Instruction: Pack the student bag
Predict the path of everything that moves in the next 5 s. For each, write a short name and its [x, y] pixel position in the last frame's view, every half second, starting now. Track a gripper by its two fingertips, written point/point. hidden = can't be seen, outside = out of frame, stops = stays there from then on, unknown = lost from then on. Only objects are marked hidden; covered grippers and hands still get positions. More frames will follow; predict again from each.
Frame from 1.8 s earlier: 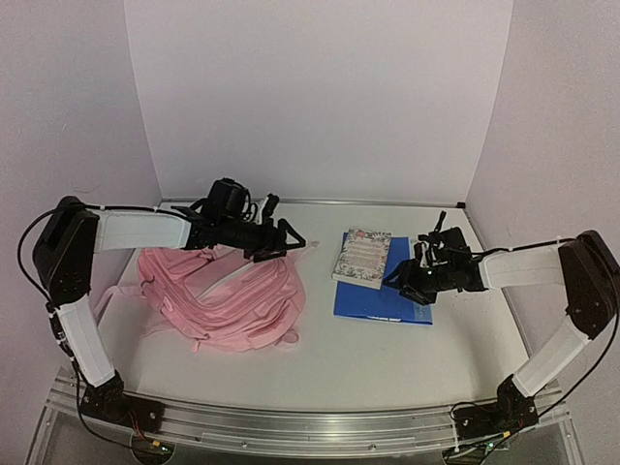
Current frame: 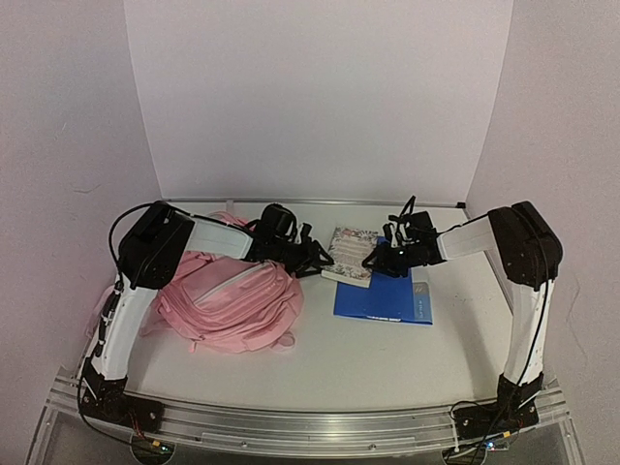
pink backpack: [220, 284] [217, 285] [213, 286] [205, 286] stops
floral paperback book: [350, 256] [330, 266] [311, 276] [294, 285] [293, 286] [294, 286] [294, 285] [297, 282] [307, 278] [319, 283] [327, 293]
blue clip file folder: [383, 279] [368, 285] [353, 291] [345, 297] stops
robot's left gripper: [323, 271]/[333, 263] [320, 264]/[331, 257] [296, 275]/[310, 269] [272, 281]/[290, 273] [256, 304]/[277, 295] [263, 310]/[283, 300] [266, 309]/[282, 301] [274, 298]/[278, 296] [273, 291]/[279, 289] [274, 290]/[277, 291] [273, 299]/[274, 300]
robot's right gripper: [363, 265]/[372, 269] [352, 269]/[360, 274] [327, 281]/[336, 285] [308, 295]/[316, 299] [308, 294]/[319, 299] [307, 295]/[318, 299] [306, 295]/[317, 299] [307, 294]/[318, 299] [327, 252]/[352, 260] [350, 260]/[371, 256] [359, 272]/[367, 270]

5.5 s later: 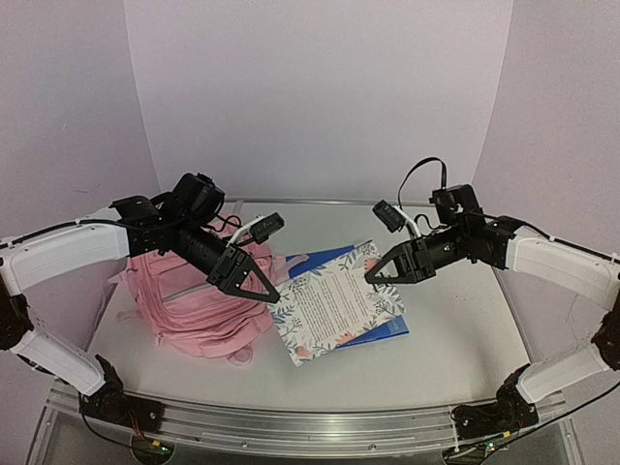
pink backpack: [203, 286] [203, 286] [203, 286] [203, 286] [204, 285] [218, 287] [239, 292] stops
floral paperback book: [335, 302] [345, 289] [356, 275] [361, 268] [360, 272] [355, 279] [331, 286] [316, 283] hidden hidden hidden
robot's left gripper: [278, 297]/[278, 298] [249, 271]/[267, 280] [215, 283]/[242, 303] [215, 288]/[236, 310] [222, 292]/[225, 295] [234, 262]/[235, 264] [251, 249]/[252, 250] [248, 245]/[250, 246] [257, 251]/[258, 252] stops
robot's right gripper: [366, 279]/[365, 279] [369, 258]/[372, 259] [382, 261]/[387, 263] [383, 257]/[388, 259] [383, 259]/[387, 262] [382, 273]/[385, 277] [360, 275]/[363, 280] [347, 282]/[350, 287] [324, 266]/[326, 272] [292, 270]/[294, 275] [269, 276]/[278, 287]

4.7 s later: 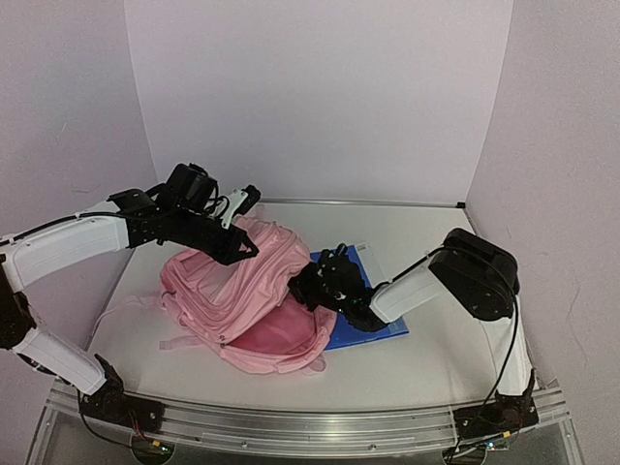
pink backpack: [247, 296] [242, 295] [242, 294] [236, 292] [229, 290] [217, 286] [199, 281] [184, 277] stops
floral paperback book: hidden [258, 282] [265, 281] [255, 279] [244, 277] [231, 274] [214, 271] hidden hidden hidden hidden
robot's left gripper: [256, 251]/[257, 252] [251, 247]/[252, 248] [244, 240]/[245, 241] [244, 240]/[245, 241] [237, 241]/[239, 242] [231, 239]/[233, 240] [196, 228]/[197, 228] [175, 240]/[200, 234] [249, 273]/[270, 264] [280, 309]/[300, 299] [289, 309]/[305, 300]
robot's right gripper: [281, 273]/[284, 278] [276, 279]/[289, 293] [286, 271]/[307, 288] [286, 294]/[298, 301] [265, 295]/[271, 299] [265, 287]/[278, 292] [341, 253]/[362, 261] [381, 276]/[399, 286] [382, 289]/[400, 299] [373, 281]/[389, 291] [371, 284]/[385, 294]

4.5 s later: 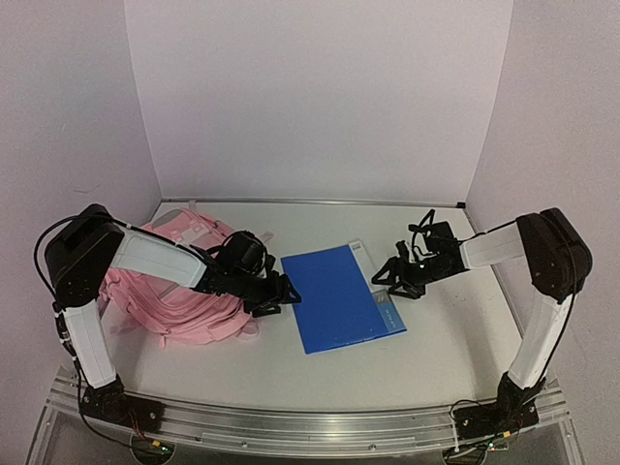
blue clip file folder: [340, 297] [338, 297] [336, 296] [332, 296] [318, 299] [311, 299] [303, 287] [295, 282] [280, 284] [266, 285] [257, 287]
robot's left gripper: [280, 309]/[300, 299] [289, 309]/[305, 300] [289, 307]/[304, 299] [293, 305]/[305, 298] [298, 307]/[310, 300] [299, 306]/[310, 300] [301, 281]/[323, 269] [301, 261]/[328, 246] [294, 252]/[314, 244] [293, 256]/[301, 252] [290, 257]/[297, 253]
robot's right gripper: [373, 281]/[389, 291] [371, 284]/[385, 294] [372, 288]/[382, 298] [368, 283]/[377, 294] [359, 274]/[366, 285] [355, 289]/[356, 290] [345, 269]/[346, 270] [330, 259]/[330, 259] [315, 261]/[315, 261] [299, 273]/[307, 273] [298, 296]/[313, 297]

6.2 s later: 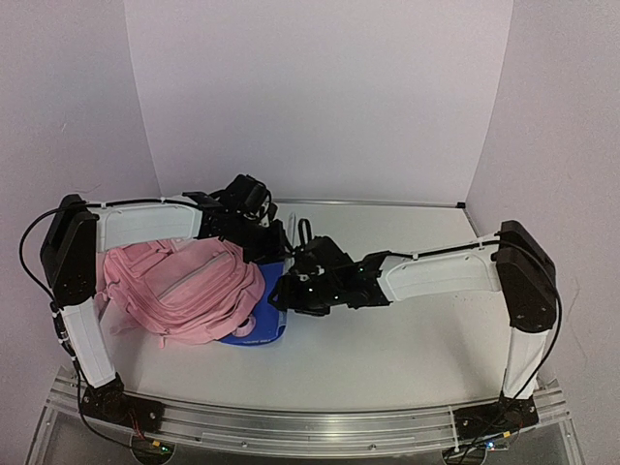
blue clip file folder: [255, 286] [279, 259] [303, 232] [296, 253] [283, 283] [277, 282] [275, 244] [281, 210] [293, 207] [306, 223] [342, 237]
robot's left gripper: [286, 258]/[293, 255] [255, 252]/[285, 239] [230, 229]/[258, 222] [218, 201]/[240, 206] [227, 221]/[232, 222] [231, 236]/[231, 236] [224, 201]/[224, 201] [217, 169]/[217, 169] [220, 164]/[220, 164] [220, 191]/[226, 185] [205, 267]/[231, 264]
robot's right gripper: [271, 300]/[293, 304] [307, 296]/[308, 296] [344, 244]/[345, 244] [340, 274]/[340, 274] [348, 286]/[348, 286] [341, 286]/[343, 283] [359, 232]/[372, 234] [362, 229]/[371, 237] [366, 213]/[361, 218] [368, 214]/[367, 216] [375, 236]/[378, 237]

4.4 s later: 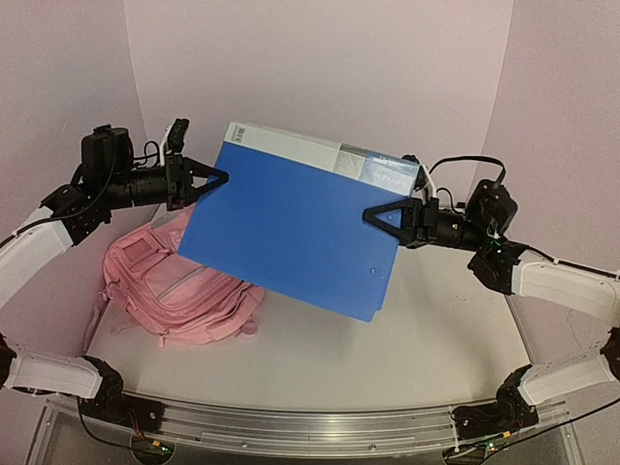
pink backpack: [184, 278] [184, 278] [184, 278] [184, 278] [185, 277] [188, 275] [203, 283] [210, 296] [211, 296] [208, 296] [199, 293]
blue clip file folder: [300, 221] [340, 235] [351, 247] [352, 247] [348, 250] [331, 264] [299, 299] [292, 288] [289, 280] [267, 286] [244, 286]
robot's left gripper: [224, 179]/[226, 176] [202, 252]/[226, 245] [213, 299]/[240, 308] [210, 302]/[226, 310] [213, 288]/[213, 289] [220, 247]/[220, 248] [248, 252]/[248, 252] [240, 265]/[240, 265] [243, 266]/[244, 267] [245, 268]/[245, 269] [242, 273]/[242, 273]
robot's right gripper: [366, 213]/[365, 214] [373, 229]/[375, 231] [380, 240]/[383, 241] [381, 239]/[384, 241] [381, 241]/[383, 243] [371, 250]/[372, 253] [344, 283]/[345, 287] [340, 269]/[342, 273] [334, 262]/[335, 265] [299, 276]/[301, 279] [268, 271]/[271, 276]

